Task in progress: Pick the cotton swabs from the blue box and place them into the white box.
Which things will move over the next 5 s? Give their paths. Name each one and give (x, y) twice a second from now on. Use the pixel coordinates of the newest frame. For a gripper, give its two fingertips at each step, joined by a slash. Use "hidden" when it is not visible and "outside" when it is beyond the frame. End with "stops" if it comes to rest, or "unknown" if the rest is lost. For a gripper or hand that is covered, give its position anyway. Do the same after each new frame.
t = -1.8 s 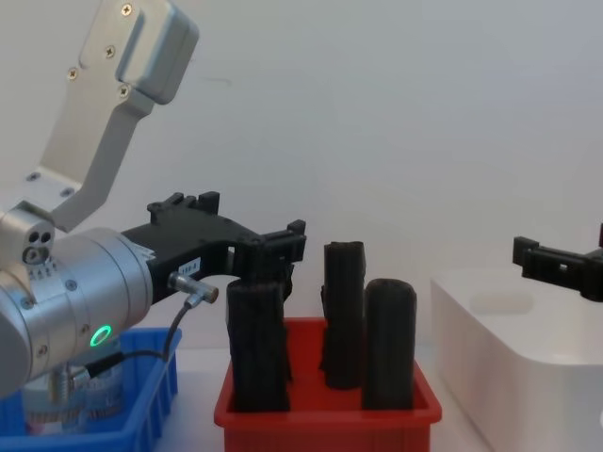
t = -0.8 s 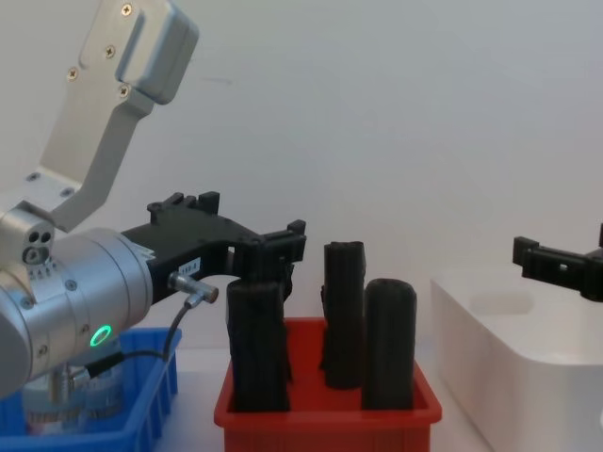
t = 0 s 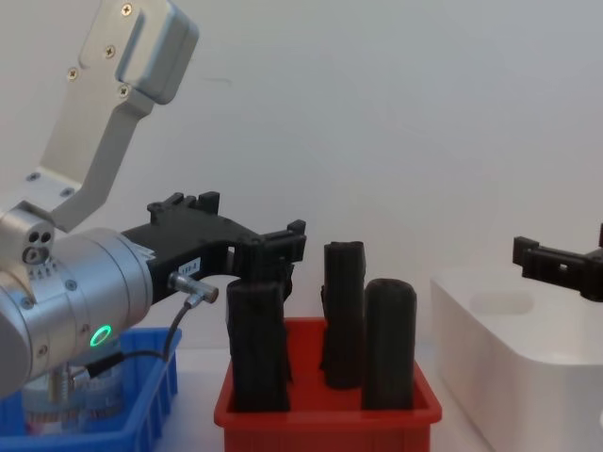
right gripper: (520, 250)/(601, 236) (520, 250)/(601, 236) (520, 250)/(601, 236) (504, 256)/(584, 238) (485, 278)/(550, 253) (440, 296)/(500, 264) (395, 313)/(449, 275) (365, 324)/(415, 283) (356, 325)/(404, 286) (347, 327)/(393, 289) (351, 324)/(391, 294)

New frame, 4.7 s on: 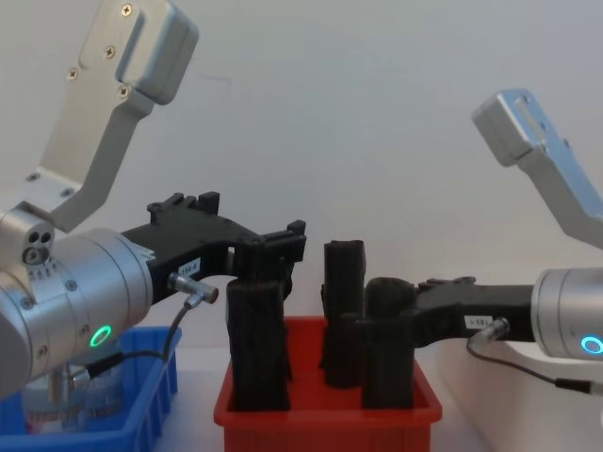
black roll of trash bags: (388, 354) (392, 353) (395, 348) (402, 289) (447, 182) (523, 148) (547, 217) (563, 320) hidden hidden hidden
left gripper: (298, 232)/(211, 202) (298, 232)/(211, 202) (298, 232)/(211, 202) (298, 232)/(211, 202) (298, 232)/(211, 202) (298, 232)/(211, 202) (298, 232)/(211, 202) (296, 231)/(210, 201) (274, 234)/(187, 205) (191, 268)/(100, 245) (107, 342)/(18, 325)
right gripper: (346, 327)/(389, 291) (355, 322)/(393, 296) (359, 314)/(397, 292) (373, 235)/(414, 221) (424, 131)/(465, 121) (500, 97)/(542, 89) (524, 168)/(564, 157) (508, 205)/(566, 186) (497, 215)/(571, 190) (481, 201)/(554, 174) (454, 196)/(523, 165)

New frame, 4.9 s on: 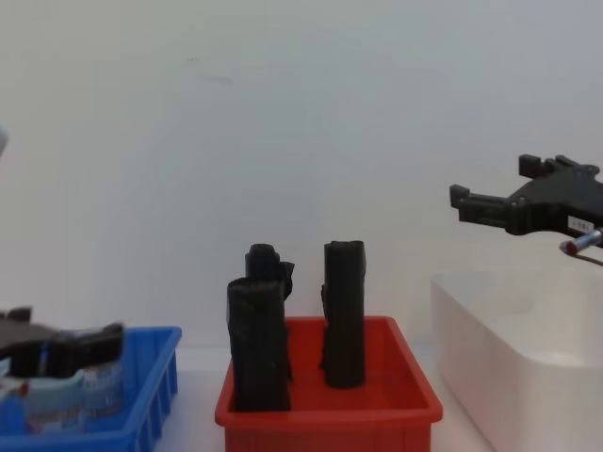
left gripper: (116, 335)/(23, 317) (71, 369)/(0, 354) (78, 370)/(0, 352) (82, 381)/(0, 359) (87, 389)/(3, 369) (87, 392)/(3, 372) (81, 395)/(1, 375) (84, 394)/(5, 376) (85, 397)/(15, 380) (86, 401)/(25, 384) (86, 403)/(33, 386)
right gripper: (456, 196)/(526, 166) (444, 196)/(511, 164) (439, 196)/(506, 163) stops

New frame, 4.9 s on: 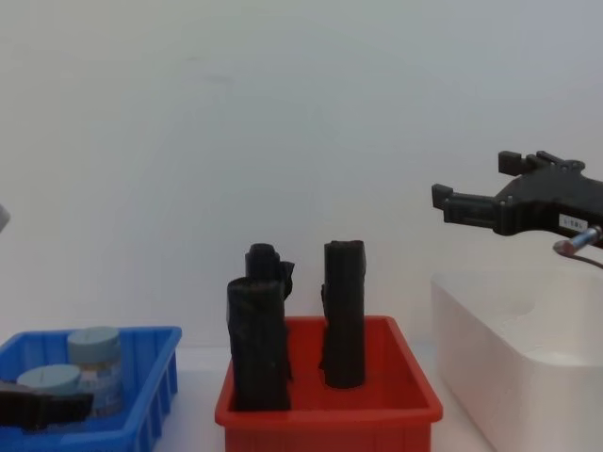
blue-lidded cotton swab jar: (53, 408) (52, 403) (51, 398) (78, 303) (111, 208) (160, 178) (209, 148) (243, 143) (268, 161) (280, 176) (282, 185)
left gripper: (87, 404)/(33, 387) (85, 397)/(32, 380) (84, 390)/(31, 374) (109, 290)/(59, 280) (141, 192)/(92, 187) (190, 161)/(142, 159) (239, 131)/(192, 131) (274, 125)/(228, 126) (299, 143)/(252, 143) (313, 158)/(265, 155) (316, 168)/(267, 163)
right gripper: (438, 196)/(505, 163) (438, 196)/(505, 163) (438, 196)/(505, 163) (431, 204)/(496, 168) (420, 217)/(482, 177) (377, 231)/(431, 192) (333, 246)/(379, 208) (306, 241)/(348, 204) (293, 237)/(335, 194) (281, 250)/(324, 193) (274, 259)/(317, 192)

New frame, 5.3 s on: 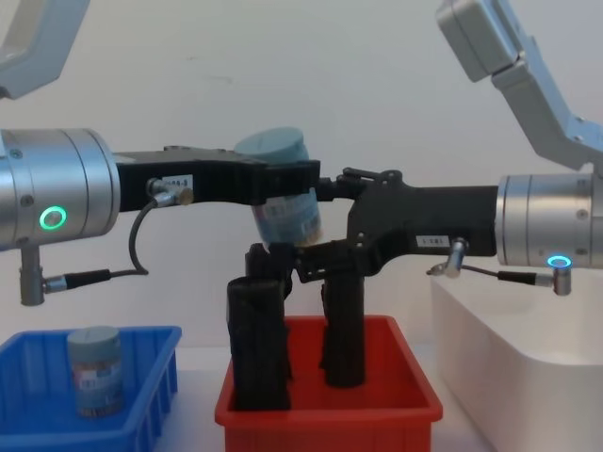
blue-lidded cotton swab jar: (281, 189) (277, 192) (277, 194) (277, 196) (276, 196) (276, 196) (273, 195) (329, 195) (404, 199) (478, 216) (510, 256)
left gripper: (315, 173)/(266, 168) (311, 177)/(262, 171) (312, 179)/(262, 173) (313, 181)/(263, 174) (313, 181)/(263, 174) (313, 181)/(263, 174) (322, 184)/(243, 167) stops
right gripper: (275, 257)/(316, 190) (265, 260)/(309, 196) (256, 257)/(301, 195) (257, 248)/(294, 197) (257, 244)/(293, 199) (257, 244)/(293, 199) (256, 244)/(292, 199) (312, 239)/(349, 198) (384, 239)/(425, 202) (454, 251)/(499, 223) (486, 265)/(536, 241)

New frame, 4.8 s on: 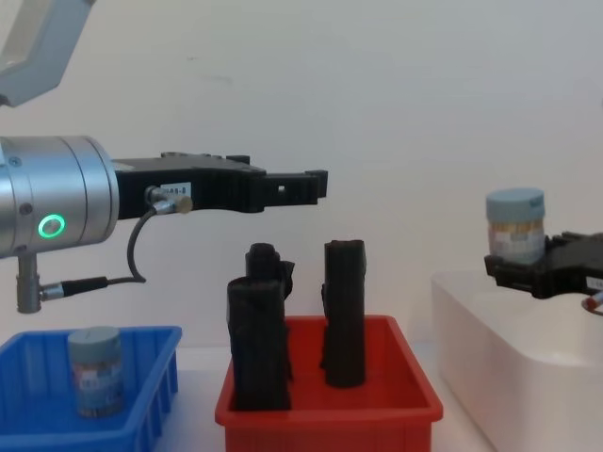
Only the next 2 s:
blue-lidded cotton swab jar: (516, 234) (501, 289) (486, 344) hidden hidden
right gripper: (490, 266)/(537, 243) (481, 263)/(534, 239) (472, 261)/(530, 234) stops

